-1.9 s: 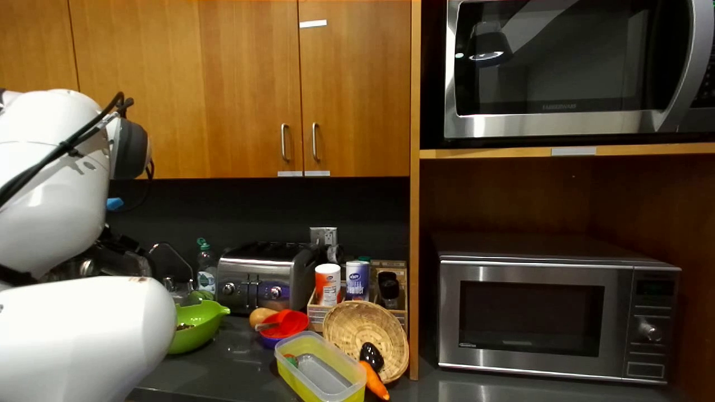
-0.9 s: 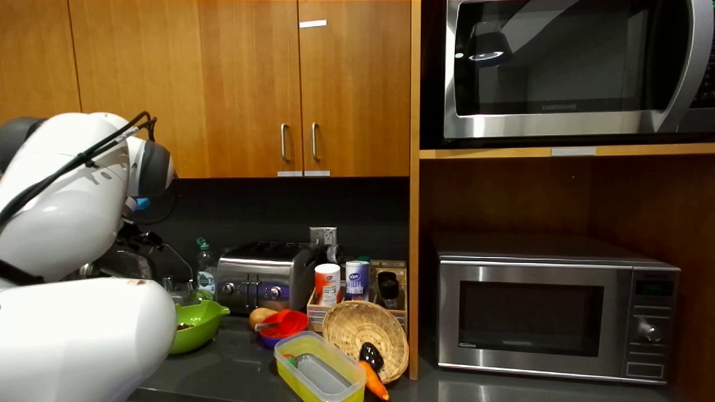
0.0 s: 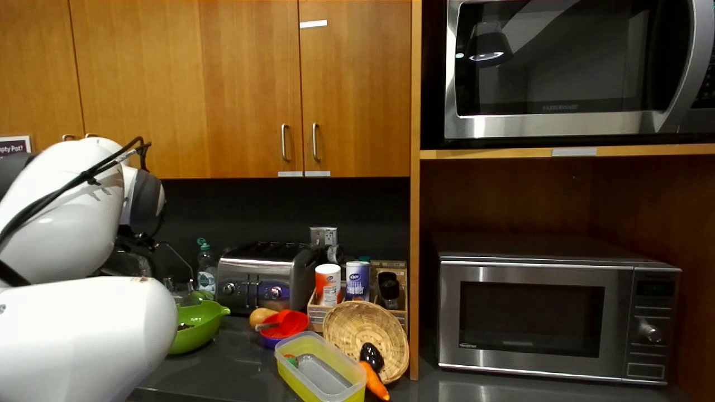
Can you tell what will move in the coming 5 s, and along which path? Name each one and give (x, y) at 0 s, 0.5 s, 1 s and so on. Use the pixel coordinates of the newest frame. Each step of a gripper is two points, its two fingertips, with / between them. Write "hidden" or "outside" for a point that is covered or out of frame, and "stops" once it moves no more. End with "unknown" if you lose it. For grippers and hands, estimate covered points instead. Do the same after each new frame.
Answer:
gripper: (132, 249)/(154, 249) (148, 248)/(166, 247) (159, 249)/(165, 249) (162, 249)/(165, 249) (167, 250)/(170, 249) (170, 250)/(173, 249) (175, 248)/(177, 248) (176, 247)/(179, 246) (175, 248)/(180, 247) (170, 255)/(183, 253) (129, 268)/(144, 271)

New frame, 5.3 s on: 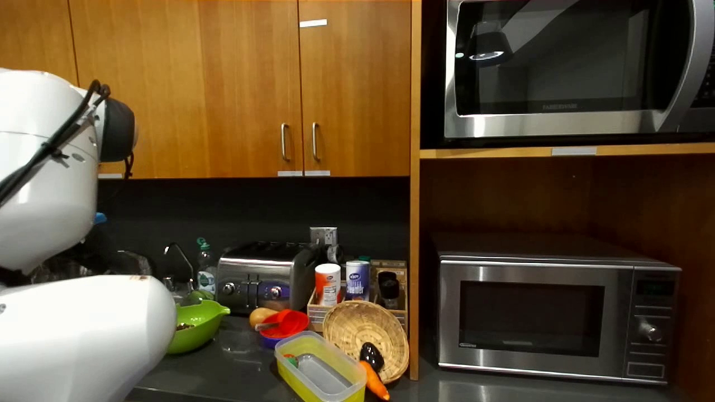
gripper: (103, 271)/(115, 277) (121, 258)/(124, 267) (146, 240)/(141, 257) (145, 218)/(143, 240) (147, 219)/(142, 242) (159, 218)/(144, 241) (164, 229)/(139, 249) (164, 223)/(131, 238) (175, 213)/(142, 227) (203, 219)/(171, 231) (226, 238)/(195, 247)

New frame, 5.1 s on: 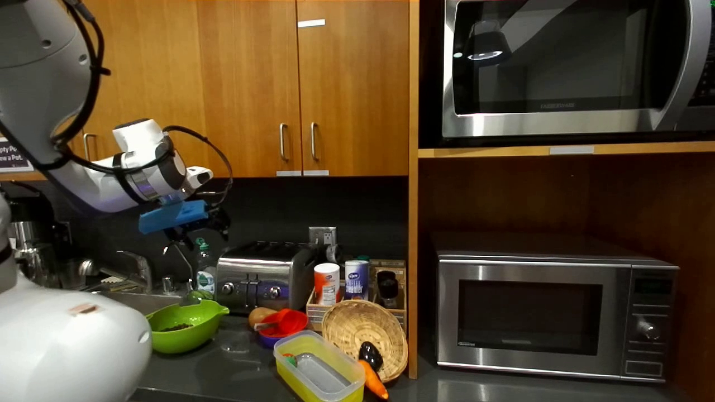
gripper: (226, 240)/(195, 249) (224, 246)/(192, 251) (212, 246)/(179, 247) (218, 253)/(185, 255) (217, 254)/(184, 256) (211, 254)/(177, 257) (209, 271)/(174, 274) (206, 279)/(174, 281) (207, 278)/(171, 280) (202, 284)/(165, 285) (206, 289)/(169, 290)

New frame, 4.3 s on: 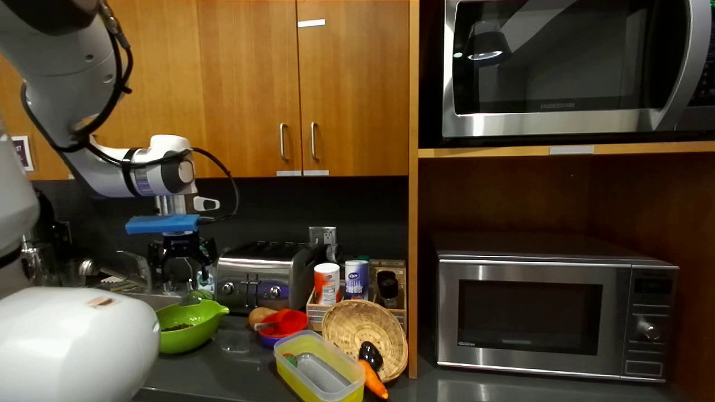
gripper: (205, 280)/(169, 282) (204, 289)/(167, 289) (207, 287)/(170, 288) (219, 280)/(184, 284) (236, 273)/(203, 281) (223, 280)/(188, 281) (220, 286)/(185, 285) (231, 290)/(198, 293) (230, 291)/(196, 295) (225, 293)/(191, 297) (224, 295)/(191, 299)

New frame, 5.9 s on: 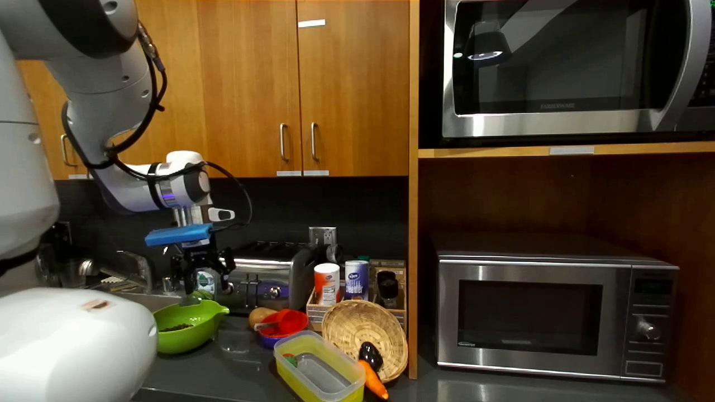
gripper: (225, 289)/(192, 293) (225, 289)/(192, 294) (224, 294)/(190, 298) (222, 294)/(189, 298) (229, 263)/(197, 267) (243, 229)/(213, 229) (234, 237)/(209, 228) (221, 263)/(200, 250) (210, 272)/(187, 260) (219, 274)/(196, 264) (221, 273)/(198, 264)

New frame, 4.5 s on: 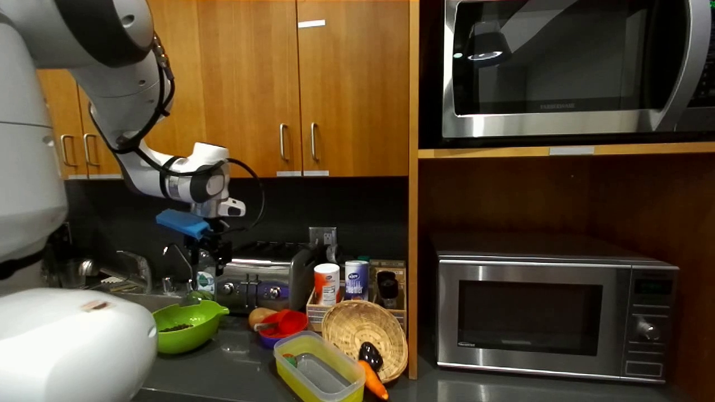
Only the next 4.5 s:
gripper: (219, 275)/(196, 265) (220, 273)/(198, 264) (226, 281)/(204, 272) (221, 296)/(200, 283) (221, 306)/(202, 291) (230, 312)/(212, 297) (237, 317)/(222, 301) (245, 317)/(232, 301) (249, 321)/(237, 305) (252, 324)/(241, 308)

